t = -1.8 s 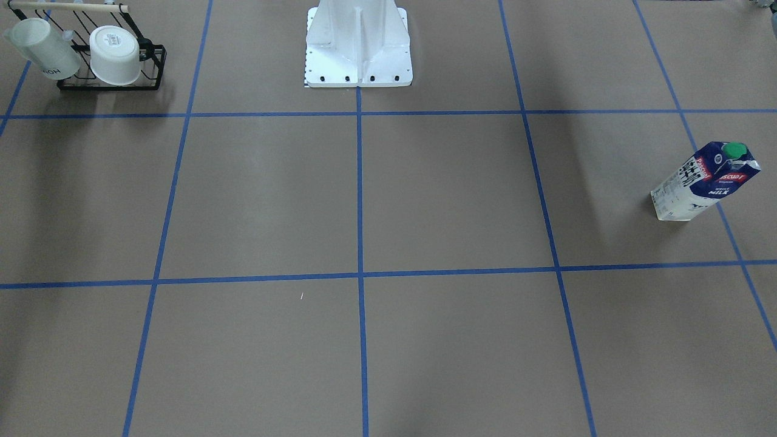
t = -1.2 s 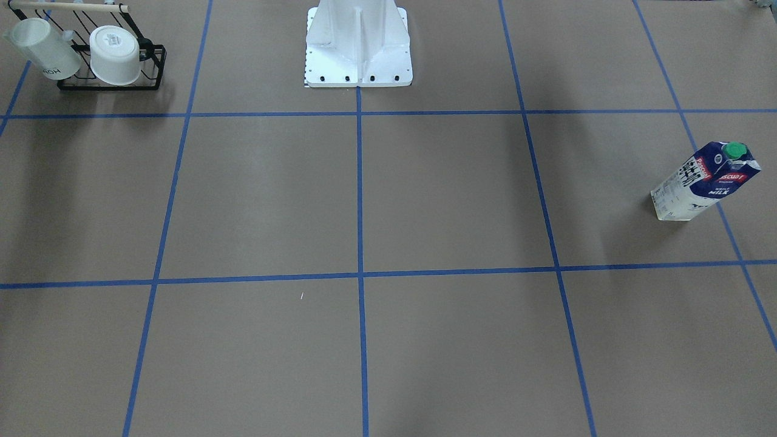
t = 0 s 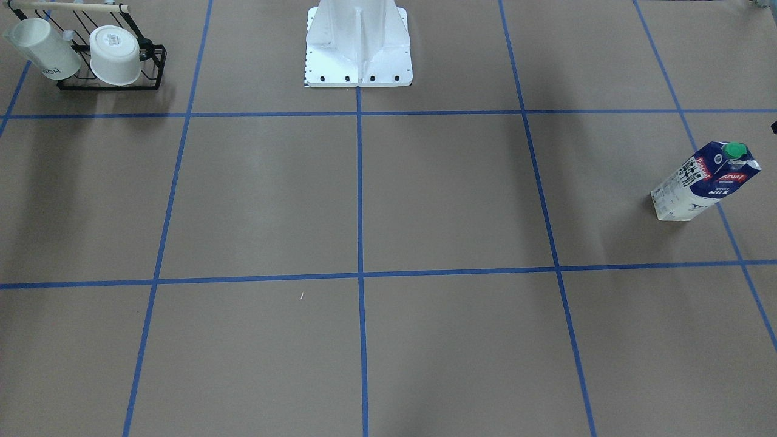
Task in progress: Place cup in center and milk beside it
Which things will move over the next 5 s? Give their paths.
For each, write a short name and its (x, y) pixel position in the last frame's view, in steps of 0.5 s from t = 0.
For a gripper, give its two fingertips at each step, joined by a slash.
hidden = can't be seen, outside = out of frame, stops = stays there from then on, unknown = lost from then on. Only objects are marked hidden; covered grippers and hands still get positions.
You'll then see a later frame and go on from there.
white cup with handle: hidden hidden hidden hidden hidden hidden hidden hidden hidden (140, 275) (270, 301)
robot's right gripper: outside outside outside outside outside outside outside outside outside (154, 274)/(152, 274) (293, 305)/(291, 305)

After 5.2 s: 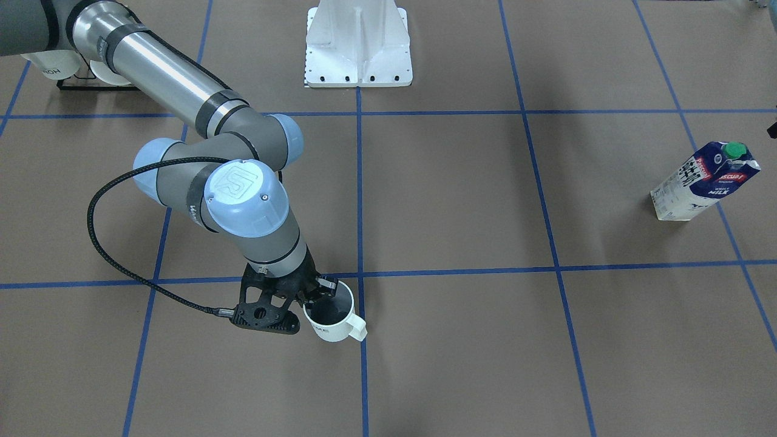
blue and white milk carton with green cap: (704, 182) (704, 182) (704, 182) (704, 182) (704, 182) (704, 182) (626, 204) (524, 234) (436, 258) (386, 269) (381, 275)
robot's left gripper: outside/(774, 136) outside/(774, 136) outside/(765, 143) (769, 155)/(726, 155) (758, 162)/(714, 164) (737, 167)/(700, 169) (711, 183)/(687, 184) (618, 222)/(591, 225) (441, 239)/(415, 243) (404, 258)/(378, 260) (413, 266)/(373, 269)
robot's right gripper: (309, 305)/(307, 305) (328, 303)/(315, 302) (330, 303)/(295, 299) (231, 291)/(180, 286) (213, 291)/(164, 285) (216, 289)/(167, 285) (209, 291)/(160, 287) (176, 293)/(128, 288) (115, 272)/(68, 269) (102, 259)/(55, 256) (103, 259)/(56, 256)

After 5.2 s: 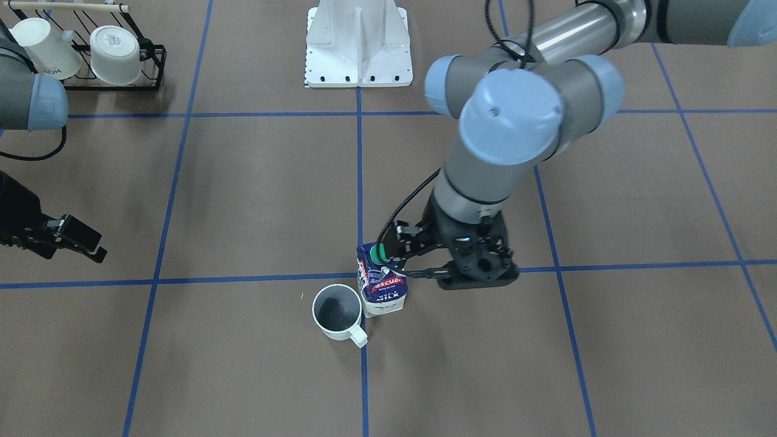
robot's left gripper: (456, 258)/(401, 261) (634, 198)/(584, 192) (760, 176)/(708, 167) outside/(740, 168) outside/(736, 174) outside/(733, 178) (771, 183)/(721, 173) (767, 200)/(716, 191) (758, 218)/(708, 208) (758, 230)/(706, 219) (757, 214)/(707, 205)
robot's right gripper: (102, 259)/(54, 256) (39, 256)/outside outside outside outside outside outside outside (11, 322)/outside (15, 329)/outside (2, 304)/outside

